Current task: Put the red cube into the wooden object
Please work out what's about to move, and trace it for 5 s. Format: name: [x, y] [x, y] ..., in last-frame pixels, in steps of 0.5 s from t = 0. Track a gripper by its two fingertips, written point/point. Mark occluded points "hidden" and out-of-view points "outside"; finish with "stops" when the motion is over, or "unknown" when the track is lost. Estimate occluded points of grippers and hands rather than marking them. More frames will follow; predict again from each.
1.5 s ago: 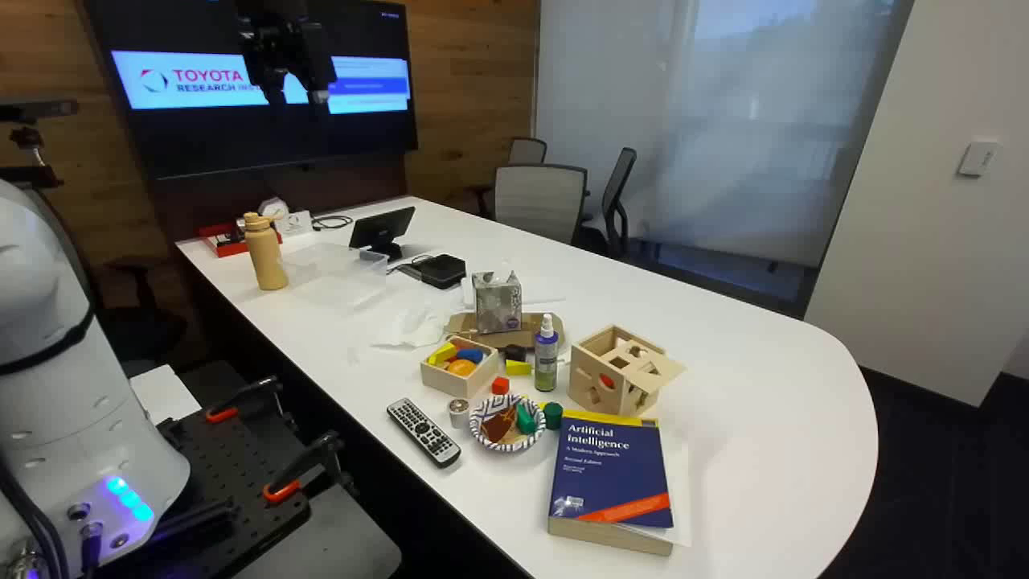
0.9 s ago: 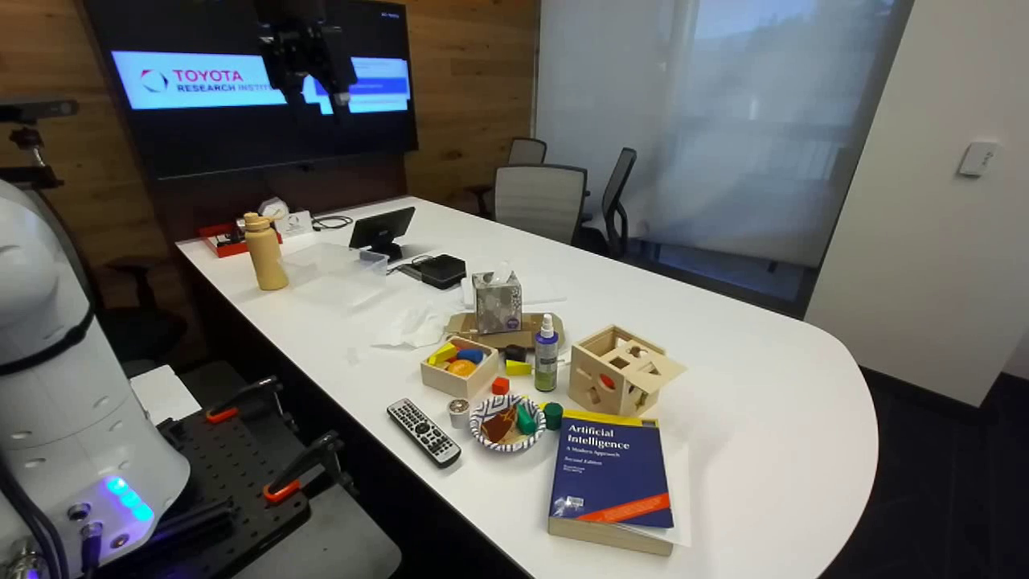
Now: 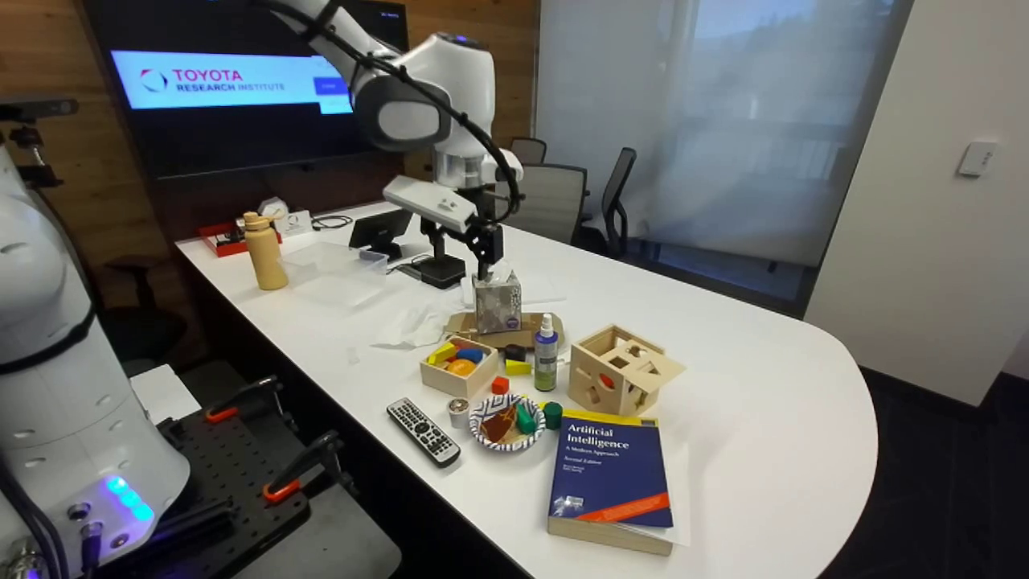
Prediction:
red cube: [500, 386] [500, 386] [500, 386] [500, 386] [500, 386] [500, 386] [500, 386] [500, 385] [499, 383] [502, 352] [528, 324]
gripper: [483, 275]/[442, 258] [496, 330]/[459, 313] [519, 358]/[483, 342] [521, 376]/[486, 361] [523, 386]/[488, 372] [524, 387]/[490, 375] [524, 388]/[491, 376] [513, 388]/[500, 383] [510, 386]/[497, 381] [506, 359]/[494, 353] [535, 304]/[521, 298]

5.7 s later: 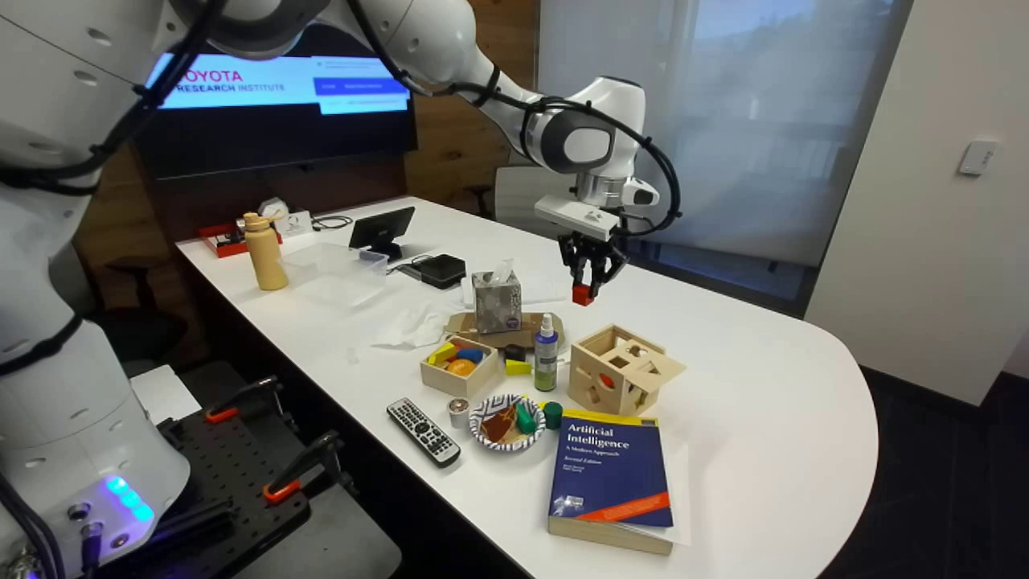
red cube: [582, 294] [595, 313] [603, 331] [612, 336] [616, 343] [616, 347] [614, 347] [613, 346] [613, 348] stops
gripper: [592, 296]/[578, 289] [605, 316]/[591, 310] [613, 334]/[600, 327] [624, 338]/[610, 331] [626, 347]/[613, 339] [626, 351]/[613, 344] [623, 352]/[610, 344] [623, 349]/[610, 341] [622, 350]/[610, 342] [621, 354]/[608, 345] [623, 359]/[611, 351]

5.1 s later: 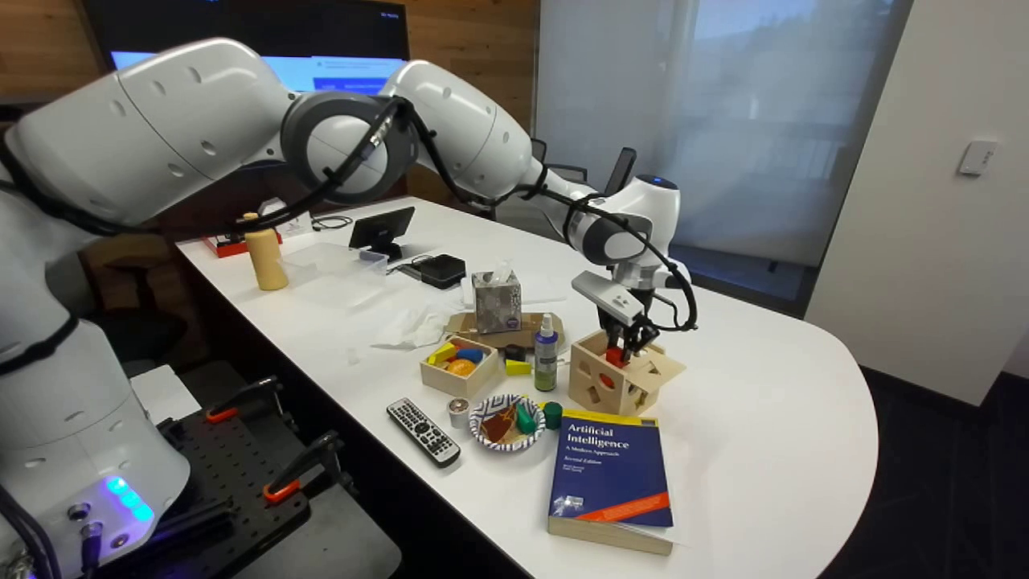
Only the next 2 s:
red cube: [616, 355] [617, 359] [607, 380] [603, 388] [603, 388]
gripper: [625, 360]/[613, 351] [626, 363]/[614, 355] [628, 365]/[613, 354] [639, 365]/[607, 343] [640, 346]/[607, 326]

